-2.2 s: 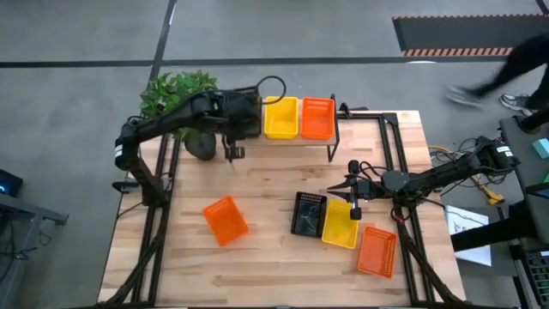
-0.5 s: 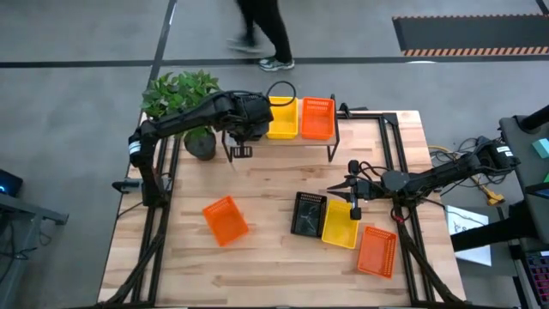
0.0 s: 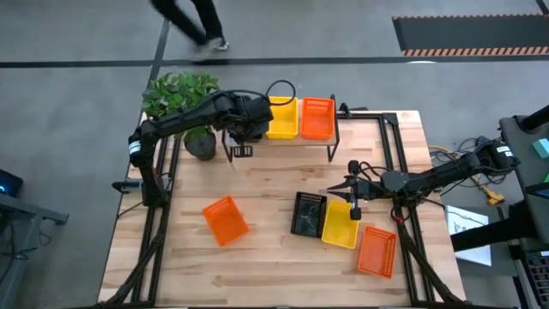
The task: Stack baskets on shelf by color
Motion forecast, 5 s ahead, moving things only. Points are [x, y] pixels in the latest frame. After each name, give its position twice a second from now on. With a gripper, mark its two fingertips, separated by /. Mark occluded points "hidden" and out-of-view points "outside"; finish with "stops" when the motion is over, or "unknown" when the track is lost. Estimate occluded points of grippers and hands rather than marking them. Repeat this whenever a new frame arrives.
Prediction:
robot's left gripper: [248, 129]/[248, 132] [239, 129]/[239, 136] [237, 142]/[237, 142] [254, 142]/[254, 142] [256, 138]/[256, 139] [269, 185]/[269, 185] [273, 194]/[273, 195] [259, 174]/[259, 174] [254, 176]/[254, 176] [254, 179]/[254, 180] [248, 168]/[248, 168]
robot's right gripper: [327, 191]/[327, 190] [327, 191]/[327, 190] [327, 191]/[326, 189] [326, 191]/[326, 189] [326, 191]/[326, 189] [326, 192]/[326, 190] [324, 191]/[324, 190] [308, 174]/[308, 173] [284, 142]/[284, 142] [277, 129]/[277, 129] [278, 130]/[278, 130]

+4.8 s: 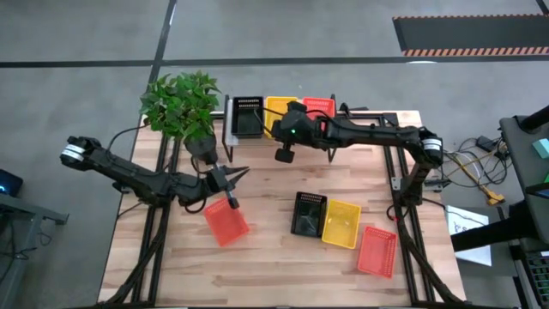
black plastic basket: [309, 215] [309, 215] [309, 215] [309, 215] [309, 215] [309, 215] [309, 215] [309, 215] [310, 213] [311, 205] [311, 198]
robot's right gripper: [275, 128]/[275, 128] [280, 130]/[280, 130] [281, 130]/[281, 130] [286, 182]/[286, 182] [304, 224]/[304, 224] [313, 240]/[313, 231] [310, 247]/[310, 236] [309, 246]/[309, 235] [303, 247]/[302, 236] [296, 244]/[297, 235] [296, 239]/[296, 238]

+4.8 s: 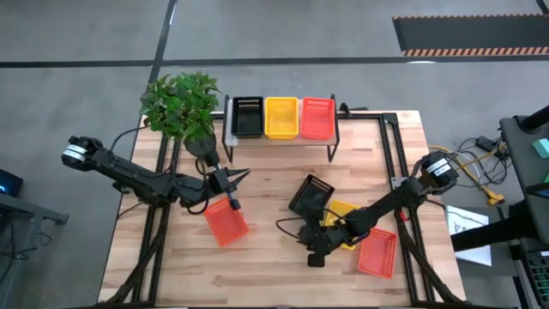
black plastic basket: [311, 198] [311, 198] [311, 198] [305, 199] [277, 196] [266, 161] [255, 125] [250, 108] [249, 111] [249, 114] [249, 116]
robot's left gripper: [250, 170]/[250, 170] [250, 170]/[250, 170] [247, 186]/[247, 186] [238, 199]/[238, 200] [232, 195]/[232, 196] [231, 196]/[231, 196] [227, 200]/[227, 200] stops
robot's right gripper: [296, 242]/[296, 237] [295, 231]/[296, 226] [300, 224]/[303, 212] [298, 221]/[298, 220] [279, 218]/[279, 218] [263, 183]/[263, 183] [260, 137]/[260, 137] [250, 122]/[250, 122] [249, 123]/[249, 123] [248, 135]/[248, 129] [253, 127]/[253, 125]

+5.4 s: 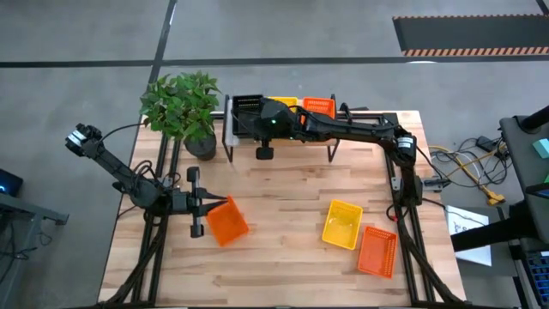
robot's right gripper: [248, 128]/[248, 128] [251, 128]/[251, 128] [250, 133]/[250, 133] [254, 122]/[254, 122] [253, 131]/[253, 131] [250, 135]/[250, 135] [258, 143]/[258, 143] [258, 140]/[258, 140] [254, 201]/[254, 201] [243, 243]/[241, 239] [238, 243]/[234, 231]

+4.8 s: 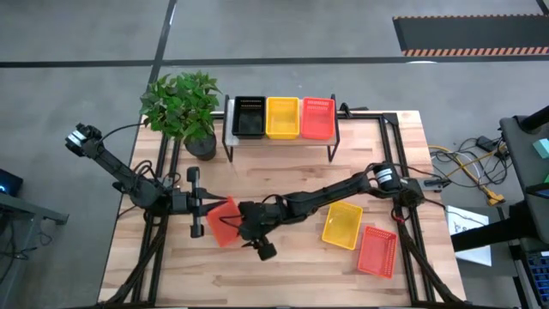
orange plastic basket: [226, 221] [226, 220] [232, 218] [246, 221] [261, 212] [274, 193] [284, 161] [295, 134] [310, 119] [317, 112] [316, 114]
robot's right gripper: [241, 246]/[237, 236] [237, 244]/[233, 234] [236, 240]/[235, 239] [251, 243]/[251, 243] [275, 243]/[275, 243] [281, 224]/[281, 224] [282, 204]/[282, 204] [296, 150]/[296, 150] [311, 120]/[311, 120] [310, 124]/[310, 124] [310, 129]/[310, 129]

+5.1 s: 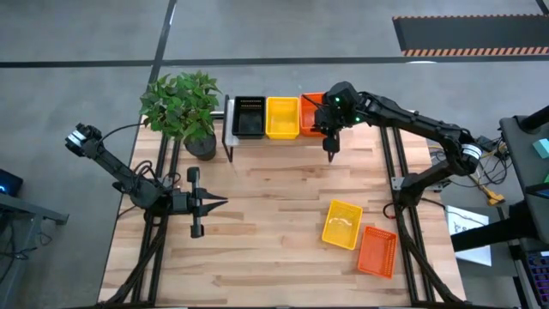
robot's right gripper: [310, 129]/[310, 129] [312, 130]/[312, 125] [314, 128]/[315, 121] [329, 120]/[331, 115] [337, 125]/[337, 125] [334, 129]/[334, 129] [337, 140]/[337, 140] [329, 182]/[329, 182] [327, 218]/[327, 218] [332, 233]/[332, 233] [334, 243]/[334, 239]

